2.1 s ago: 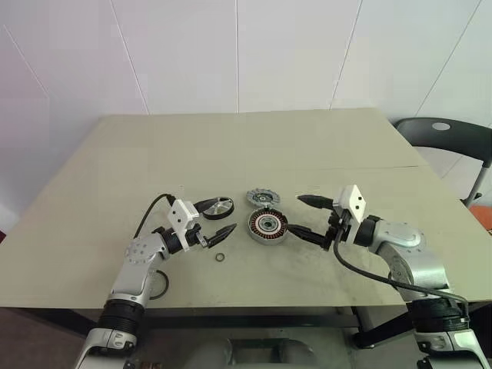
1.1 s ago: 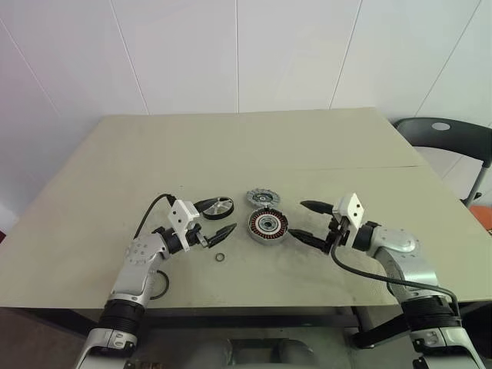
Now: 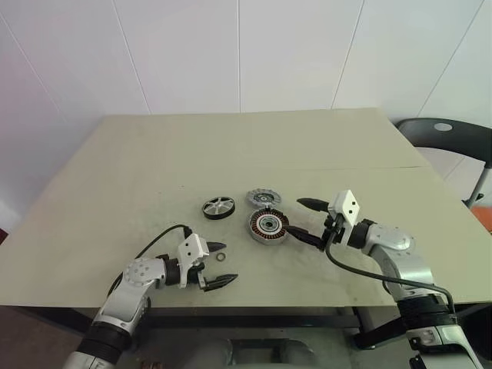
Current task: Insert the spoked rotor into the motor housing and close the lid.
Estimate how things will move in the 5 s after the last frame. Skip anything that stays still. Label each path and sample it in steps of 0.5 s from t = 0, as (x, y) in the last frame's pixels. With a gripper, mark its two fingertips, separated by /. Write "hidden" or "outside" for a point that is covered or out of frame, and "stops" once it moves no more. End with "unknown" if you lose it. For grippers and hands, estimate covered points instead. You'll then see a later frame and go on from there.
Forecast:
small metal ring: (220, 257) (221, 258) (231, 239) (258, 208) (269, 213) (270, 219) (270, 219) (269, 221) (268, 223) (268, 223) hidden
left gripper: (227, 245)/(238, 275) (230, 252)/(236, 267) (241, 233)/(245, 242) (266, 201)/(271, 209) (277, 206)/(282, 216) (279, 212)/(284, 221) (279, 213)/(284, 222) (277, 209)/(282, 216) (279, 207)/(282, 211) (282, 214)/(284, 216) (278, 222)/(279, 225)

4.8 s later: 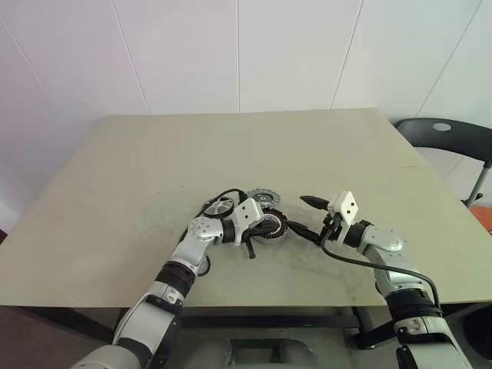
left gripper: (278, 223)/(279, 226) (278, 219)/(279, 222) (276, 220)/(278, 223) (271, 212)/(273, 215) (270, 209)/(271, 211) (278, 222)/(279, 224) (268, 175)/(270, 178) (242, 198)/(244, 201) (217, 221)/(219, 224) (218, 214)/(220, 218) (218, 204)/(219, 209)

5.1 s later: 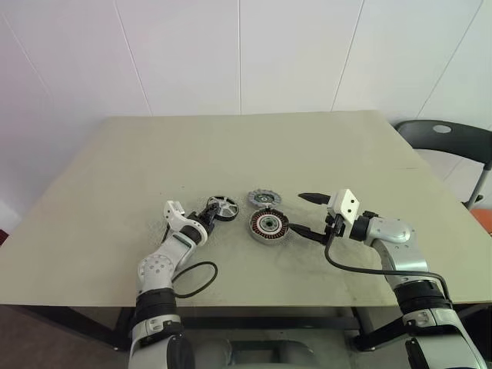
spoked rotor: (222, 208) (240, 206) (262, 205) (272, 210) (273, 216) (272, 220) (271, 229) stops
round grey motor lid: (264, 198) (264, 198) (264, 198) (264, 198) (264, 198) (268, 200) (280, 205) stops
left gripper: (218, 202)/(218, 208) (235, 199)/(236, 205) (256, 196)/(256, 202) (265, 201)/(266, 207) (266, 207)/(267, 212) (265, 205)/(266, 210) (265, 199)/(267, 203) (270, 200)/(272, 203) (279, 208)/(281, 211) (278, 218)/(279, 221) (267, 188)/(268, 191)
right gripper: (298, 194)/(288, 224) (302, 198)/(292, 228) (308, 203)/(298, 233) (312, 205)/(302, 234) (313, 204)/(301, 233) (312, 203)/(300, 232) (311, 202)/(299, 230) (307, 201)/(295, 230) (304, 201)/(291, 230) (300, 203)/(288, 231) (288, 196)/(278, 224)

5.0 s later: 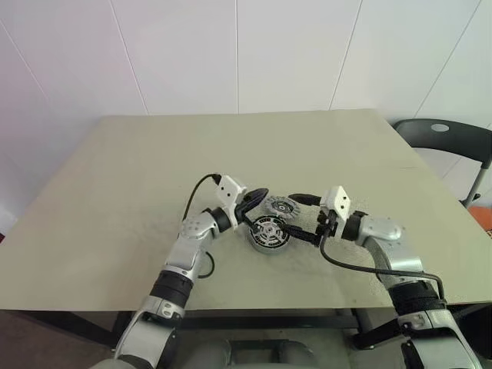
round grey motor lid: (282, 206) (282, 206) (284, 207) (287, 208) (294, 212) (294, 218) (294, 223) (298, 223) (300, 224) stops
left gripper: (267, 188)/(268, 191) (234, 199)/(235, 201) (227, 196)/(228, 199) (226, 194)/(228, 197) (227, 196)/(228, 198) (229, 197)/(230, 200) (233, 200)/(234, 202) (229, 221)/(230, 223) (229, 227)/(231, 229) (233, 225)/(234, 228) (234, 225)/(236, 228)
right gripper: (288, 196)/(278, 224) (278, 231)/(291, 268) (275, 217)/(287, 252) (280, 223)/(286, 249) (279, 233)/(281, 243) (274, 241)/(277, 249) (270, 245)/(274, 251) (271, 246)/(275, 252) (271, 235)/(274, 254) (280, 241)/(280, 247) (294, 241)/(295, 244)

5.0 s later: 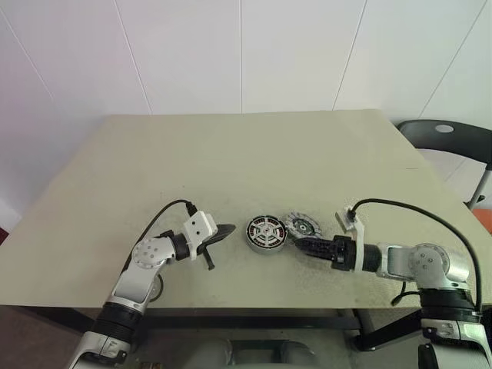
spoked rotor: (266, 231) (266, 231) (266, 231) (271, 229) (274, 225) (273, 225) hidden hidden hidden hidden hidden
round motor housing with copper coils: (266, 234) (266, 234) (266, 234) (271, 232) (274, 228) (273, 228) (273, 230) (273, 230) (273, 230) (272, 230) (268, 229)
round grey motor lid: (302, 225) (301, 224) (303, 221) (299, 201) (291, 199) (282, 208) (273, 225) (273, 225) (273, 225) (272, 225) (268, 224)
right gripper: (294, 241)/(295, 244) (291, 236)/(297, 246) (292, 218)/(295, 221) (298, 198)/(300, 201) (287, 192)/(285, 198) (284, 201)/(280, 214) (282, 200)/(274, 224) (277, 204)/(267, 228) (272, 208)/(260, 232) (268, 211)/(257, 233) (265, 209)/(254, 228)

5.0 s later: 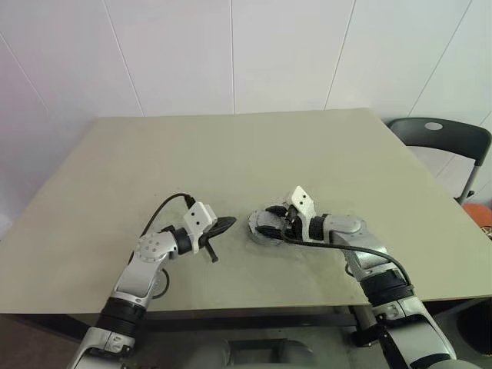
round motor housing with copper coils: (268, 229) (268, 228) (268, 228) (269, 229) (268, 229) (268, 230) (269, 231) (270, 231) (270, 231) (268, 231) (258, 230)
round grey motor lid: (268, 224) (268, 223) (268, 223) (269, 224) (268, 224) (268, 226) (269, 227) (270, 228) (270, 228) (268, 227) (258, 226)
left gripper: (235, 218)/(236, 220) (235, 218)/(236, 220) (235, 218)/(236, 220) (235, 218)/(236, 220) (257, 210)/(258, 212) (265, 218)/(267, 221) (266, 218)/(268, 222) (266, 219)/(268, 222) (267, 220)/(268, 223) (265, 219)/(267, 222) (249, 212)/(251, 215)
right gripper: (265, 209)/(254, 228) (264, 208)/(254, 227) (264, 209)/(254, 227) (265, 210)/(254, 228) (264, 210)/(254, 228) (264, 211)/(253, 229) (266, 209)/(253, 229) (275, 203)/(265, 219) (289, 209)/(291, 213) (280, 223)/(282, 225) (246, 224)/(250, 230)

